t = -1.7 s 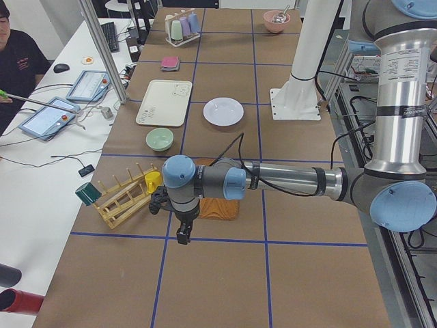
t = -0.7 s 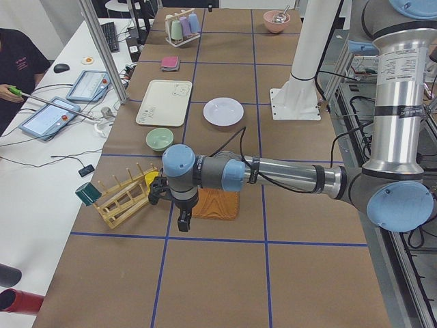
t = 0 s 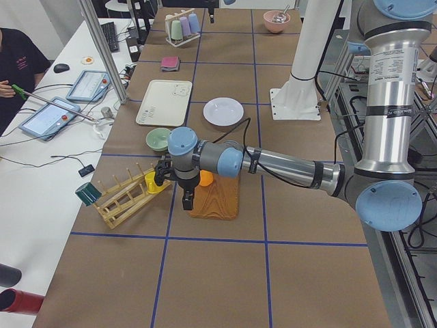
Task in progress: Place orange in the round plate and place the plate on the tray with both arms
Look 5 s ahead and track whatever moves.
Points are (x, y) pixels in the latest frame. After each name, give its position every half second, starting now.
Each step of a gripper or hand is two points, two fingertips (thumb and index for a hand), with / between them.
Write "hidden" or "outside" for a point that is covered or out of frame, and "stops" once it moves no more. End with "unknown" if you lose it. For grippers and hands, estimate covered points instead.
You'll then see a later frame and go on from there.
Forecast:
orange: (205, 178) (205, 178) (205, 178) (205, 178) (205, 178) (205, 178) (205, 178) (205, 178) (205, 162) (204, 136) (212, 119)
left gripper: (187, 210)/(188, 207) (189, 203)/(191, 200) (193, 195)/(194, 192) (200, 186)/(201, 182) (204, 182)/(205, 177) (206, 182)/(207, 177) (205, 183)/(206, 177) (203, 185)/(204, 177) (203, 170)/(204, 162) (204, 143)/(205, 136) (212, 126)/(213, 119)
right gripper: (212, 23)/(212, 21) (216, 36)/(216, 34) (221, 48)/(221, 45) (228, 59)/(228, 56) (232, 65)/(232, 62) (233, 68)/(234, 65) (234, 70)/(235, 67) (235, 71)/(235, 68) (233, 74)/(233, 71) (229, 78)/(230, 75) (225, 81)/(226, 78)
hand on the left: (8, 82)/(15, 90) outside outside outside outside (15, 83)/(14, 90) (18, 92)/(18, 97) (21, 102)/(23, 106) (22, 106)/(24, 109) stops

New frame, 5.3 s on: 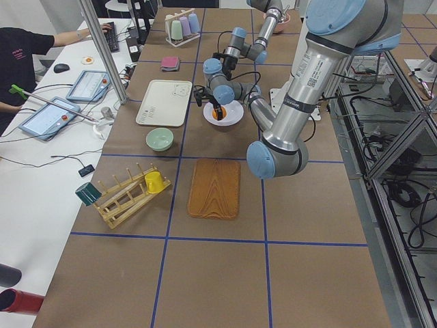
orange: (219, 113) (224, 112) (229, 112) (230, 112) (229, 112) (229, 113) hidden hidden hidden (163, 91) (163, 93)
white round plate: (223, 111) (223, 111) (223, 111) (223, 112) (222, 113) (222, 113) (215, 106) (207, 97) (199, 88) (173, 89) (169, 91)
left gripper: (220, 120)/(220, 113) (222, 120)/(222, 113) (224, 120)/(224, 113) (221, 119)/(221, 113) (216, 117)/(216, 112) (210, 116)/(211, 111) (203, 124)/(204, 119) (195, 133)/(196, 128) (186, 143)/(188, 138) (182, 153)/(183, 148) (181, 155)/(182, 150)
right gripper: (223, 82)/(224, 79) (226, 87)/(227, 83) (229, 92)/(231, 88) (231, 95)/(232, 92) (232, 98)/(234, 95) (233, 101)/(235, 98) (226, 95)/(228, 92) (218, 87)/(219, 84) (210, 79)/(211, 77) (188, 79)/(189, 77) (185, 83)/(186, 80)

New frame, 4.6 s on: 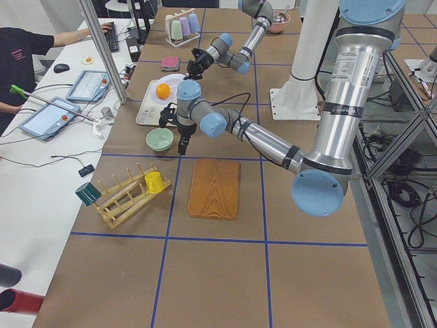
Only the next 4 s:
white round plate: (169, 89) (169, 92) (169, 95) stops
left gripper: (181, 154)/(182, 150) (181, 155)/(182, 150) (181, 156)/(182, 151) (181, 156)/(182, 152) (181, 156)/(182, 151) (180, 155)/(182, 150) (180, 169)/(183, 165) (180, 186)/(184, 183) (180, 202)/(184, 200)
right gripper: (184, 79)/(186, 77) (185, 83)/(186, 80) (186, 87)/(186, 84) (188, 90)/(187, 86) (190, 85)/(191, 82) (193, 81)/(194, 77) (200, 61)/(201, 58) (207, 40)/(208, 37) (214, 18)/(215, 15)
hand on the left: (21, 107)/(24, 109) (21, 107)/(24, 109) (21, 107)/(24, 109) (21, 107)/(24, 109) (21, 107)/(24, 109) (21, 107)/(24, 109) (21, 101)/(24, 106) (20, 95)/(25, 102) (19, 90)/(25, 98)

